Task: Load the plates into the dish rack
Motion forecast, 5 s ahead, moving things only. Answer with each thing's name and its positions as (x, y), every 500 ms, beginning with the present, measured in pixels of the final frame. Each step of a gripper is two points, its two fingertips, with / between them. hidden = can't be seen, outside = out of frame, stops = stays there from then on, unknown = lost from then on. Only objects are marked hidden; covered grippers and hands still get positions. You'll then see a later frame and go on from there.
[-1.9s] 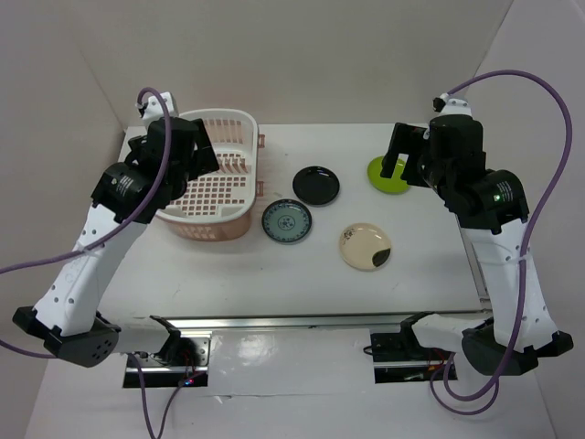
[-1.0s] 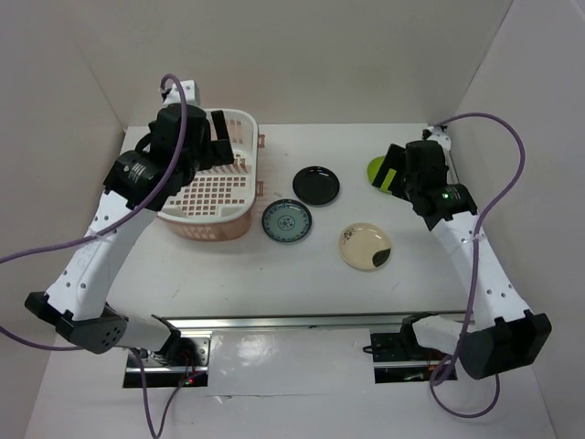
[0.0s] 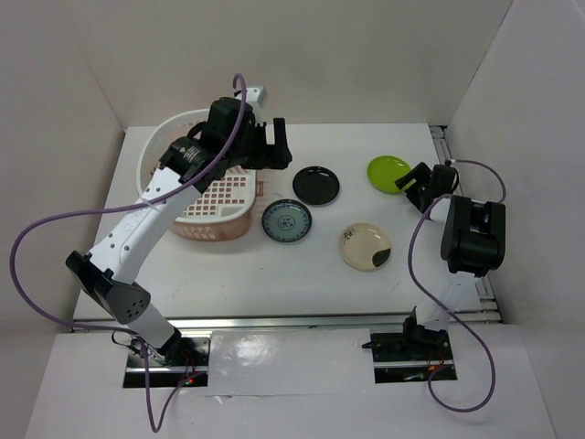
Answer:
lime green plate: (389, 175) (388, 174) (383, 172) (364, 151) (334, 146) (321, 141) (318, 140) (283, 128) hidden hidden hidden
robot's left gripper: (258, 155)/(290, 156) (257, 149)/(290, 151) (259, 149)/(291, 152) (271, 139)/(303, 143) (286, 135)/(316, 138) (287, 142)/(315, 145) (306, 139)/(308, 139) (277, 126)/(280, 126) (193, 121)/(197, 121) (161, 134)/(164, 134) (165, 136)/(168, 136)
robot's right gripper: (397, 182)/(412, 198) (400, 175)/(408, 184) (402, 182)/(402, 182) (388, 153)/(388, 153) (354, 137)/(354, 137) (345, 134)/(345, 134) (337, 134)/(337, 134) (329, 130)/(339, 132) (325, 137)/(336, 144) (324, 143)/(335, 151) (325, 143)/(336, 151)

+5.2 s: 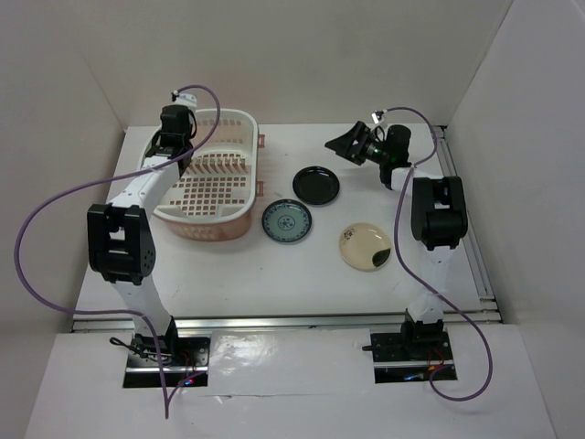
robot's left gripper: (168, 137)/(171, 138) (173, 147)/(176, 148) (172, 149)/(174, 150) (173, 151)/(176, 151) (172, 153)/(178, 153) (158, 150)/(184, 150) (153, 117)/(185, 113) (167, 108)/(197, 101) (219, 109)/(247, 107) (233, 125)/(264, 128) (236, 130)/(267, 133)
robot's right gripper: (326, 144)/(337, 151) (328, 144)/(338, 152) (328, 144)/(338, 152) (327, 145)/(337, 152) (327, 145)/(337, 152) (327, 145)/(337, 153) (338, 155)/(354, 163) (338, 171)/(352, 177) (325, 181)/(336, 186) (334, 189)/(334, 189) (340, 183)/(340, 183)

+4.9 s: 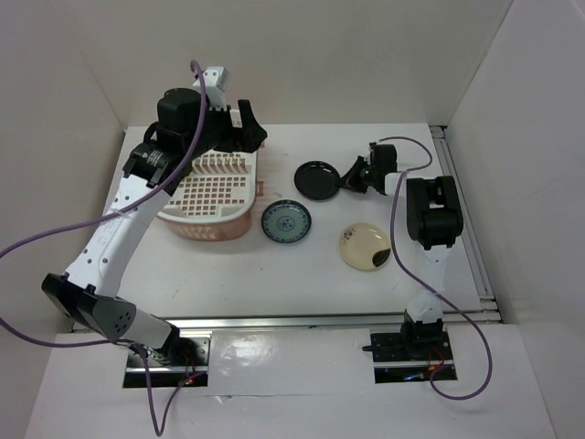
black plate: (317, 180) (331, 144) (308, 140) (305, 139) (303, 138) (282, 131) (229, 116) hidden hidden hidden (196, 151)
robot's left gripper: (235, 130)/(266, 133) (258, 120)/(286, 123) (273, 121)/(299, 123) (285, 124)/(288, 124) (287, 126)/(289, 126) (257, 113)/(259, 114) (202, 103)/(205, 103) (183, 108)/(185, 108) (185, 119)/(187, 119) (186, 128)/(188, 129) (187, 135)/(189, 136)
robot's right gripper: (338, 184)/(338, 184) (354, 150)/(354, 150) (331, 138)/(331, 138) (325, 136)/(325, 136) (321, 131)/(331, 134) (332, 126)/(347, 131) (331, 143)/(346, 152) (328, 151)/(341, 161) (326, 156)/(339, 166) (326, 153)/(338, 164) (325, 150)/(337, 160)

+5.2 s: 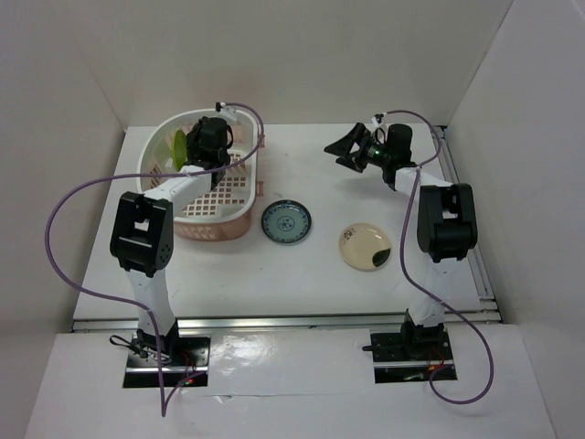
robot's left gripper: (188, 136)/(190, 136) (191, 142)/(193, 143) (190, 141)/(194, 143) (179, 137)/(197, 143) (185, 99)/(218, 100) (252, 128)/(276, 130) (308, 161)/(326, 165) (312, 174)/(329, 175) (310, 182)/(327, 182) stops
robot's right gripper: (325, 149)/(336, 160) (325, 148)/(335, 159) (325, 148)/(335, 159) (324, 148)/(334, 159) (327, 152)/(342, 158) (349, 174)/(370, 181) (377, 208)/(399, 221) (385, 236)/(404, 253) (379, 254)/(395, 269) (384, 257)/(389, 262) (384, 254)/(388, 258)

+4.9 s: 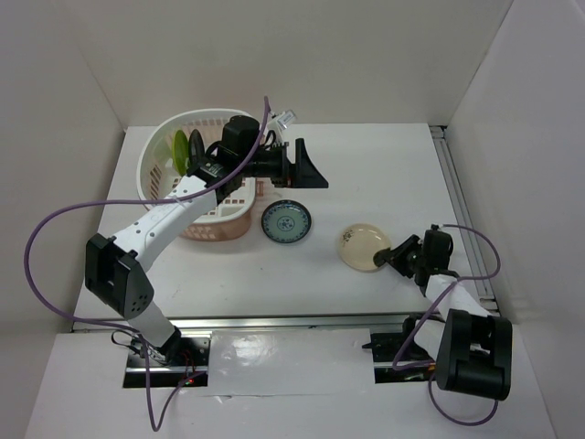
cream plate with dark patch: (365, 247) (361, 244) (371, 209) (349, 194) (344, 186) (325, 167) (301, 145) hidden hidden hidden hidden
robot's left gripper: (311, 184)/(328, 184) (311, 184)/(328, 184) (312, 186)/(330, 186) (318, 184)/(337, 183) (322, 188)/(333, 186) (324, 175)/(326, 175) (239, 120)/(242, 120) (206, 134)/(209, 134) (199, 134)/(201, 135) (200, 146)/(203, 146) (202, 153)/(205, 153)
robot's right gripper: (385, 255)/(388, 259) (383, 254)/(383, 255) (392, 219)/(392, 219) (372, 196)/(372, 197) (365, 187)/(366, 187) (350, 170)/(366, 177) (344, 171)/(359, 182) (341, 168)/(357, 180) (339, 173)/(353, 185) stops

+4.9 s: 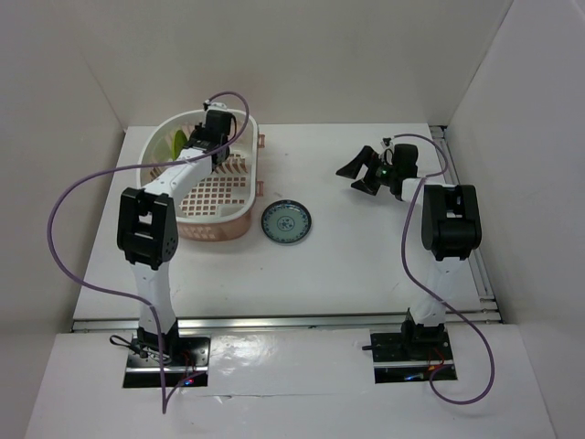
blue patterned plate: (286, 221) (286, 221) (286, 221) (286, 221) (286, 221) (286, 221) (286, 221) (286, 221) (283, 224) (296, 208) (364, 160)
robot's left gripper: (202, 151)/(204, 151) (204, 155)/(206, 155) (198, 148)/(212, 148) (200, 134)/(216, 133) (177, 98)/(212, 92) (178, 123)/(211, 114) (169, 126)/(203, 116) (171, 127)/(205, 118) (170, 127)/(206, 119) (174, 127)/(209, 119) (233, 117)/(267, 114)
robot's right gripper: (337, 173)/(351, 184) (337, 172)/(351, 184) (337, 171)/(350, 183) (336, 172)/(349, 184) (335, 180)/(349, 191) (308, 201)/(322, 207) (307, 206)/(317, 211) (301, 209)/(309, 213) (300, 217)/(301, 218) (316, 208)/(316, 208) (386, 166)/(386, 166)

